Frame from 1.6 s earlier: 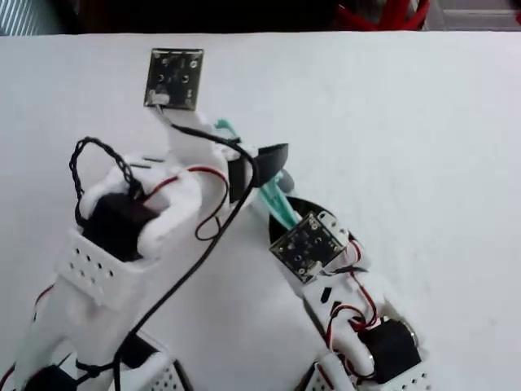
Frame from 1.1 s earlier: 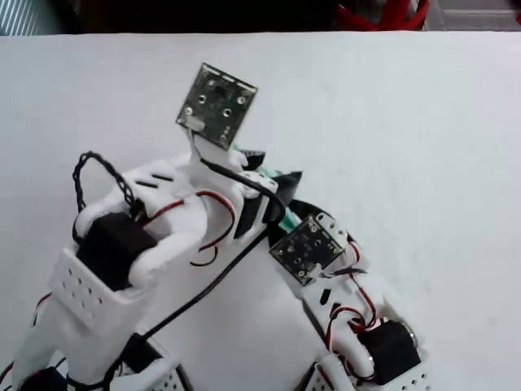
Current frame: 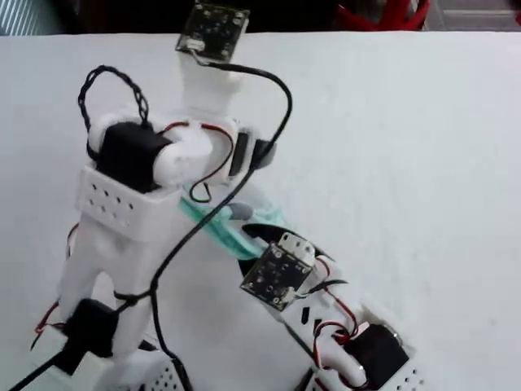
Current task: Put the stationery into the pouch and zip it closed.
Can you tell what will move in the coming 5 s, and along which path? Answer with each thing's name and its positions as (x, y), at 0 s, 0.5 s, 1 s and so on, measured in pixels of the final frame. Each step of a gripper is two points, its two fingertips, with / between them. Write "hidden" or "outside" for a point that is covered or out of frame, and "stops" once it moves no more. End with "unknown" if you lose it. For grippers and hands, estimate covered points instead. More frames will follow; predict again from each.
translucent pouch with teal zipper: (237, 218) (238, 218) (240, 217) (242, 217) (252, 200) (254, 180) (249, 170) (233, 165) (212, 162) (199, 178) (192, 206)
left gripper: (227, 148)/(274, 148) (227, 173)/(267, 183) (227, 198)/(260, 218) (231, 212)/(243, 222) (243, 155)/(253, 161) (230, 103)/(241, 110) (212, 69)/(222, 75) (181, 53)/(191, 58) (145, 43)/(156, 47) (137, 65)/(148, 68) (147, 108)/(158, 112)
right gripper: (237, 231)/(243, 226) (238, 228)/(244, 223) (238, 225)/(245, 220) (239, 223)/(247, 218) (249, 204)/(256, 199) (260, 191)/(268, 187) (267, 196)/(273, 191) (270, 201)/(277, 197) (273, 206)/(280, 203) (275, 209)/(282, 206) (276, 210)/(282, 207)

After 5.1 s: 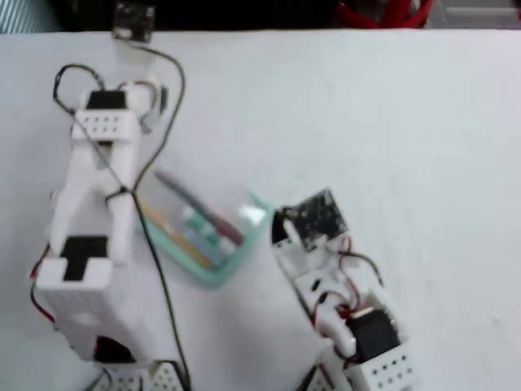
translucent pouch with teal zipper: (190, 212) (188, 210) (186, 209) (188, 210) (221, 228) (267, 242) (273, 241) (273, 241) (259, 242) stops
left gripper: (149, 116)/(160, 121) (115, 135)/(125, 140) (91, 153)/(99, 158) (104, 168)/(111, 173) (143, 189)/(150, 194) (178, 205)/(185, 210) (120, 182)/(129, 186) (125, 187)/(133, 186) (128, 187)/(133, 186) (159, 195)/(164, 195) (168, 204)/(175, 204)
right gripper: (276, 210)/(282, 207) (276, 210)/(282, 207) (278, 208)/(285, 205) (289, 200)/(295, 198) (308, 195)/(314, 193) (350, 197)/(356, 196) (361, 229)/(367, 228) (358, 235)/(365, 235) (331, 209)/(337, 208) (314, 202)/(321, 201) (274, 253)/(281, 250)

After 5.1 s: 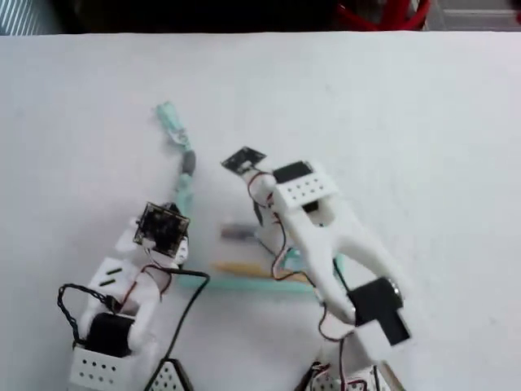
translucent pouch with teal zipper: (260, 243) (262, 235) (266, 220) stops
left gripper: (168, 204)/(175, 204) (168, 204)/(175, 204) (168, 198)/(174, 199) (141, 187)/(151, 188) (94, 191)/(110, 190) (89, 186)/(106, 186) (112, 178)/(126, 178) (121, 197)/(134, 197) (122, 229)/(135, 229) (123, 261)/(137, 261) (121, 260)/(134, 260)
right gripper: (274, 248)/(280, 245) (274, 221)/(281, 218) (288, 187)/(295, 184) (307, 161)/(316, 156) (352, 213)/(360, 209) (393, 254)/(400, 253) (374, 219)/(399, 215) (349, 212)/(384, 206) (341, 240)/(371, 236) (332, 268)/(358, 265) (332, 268)/(358, 265)

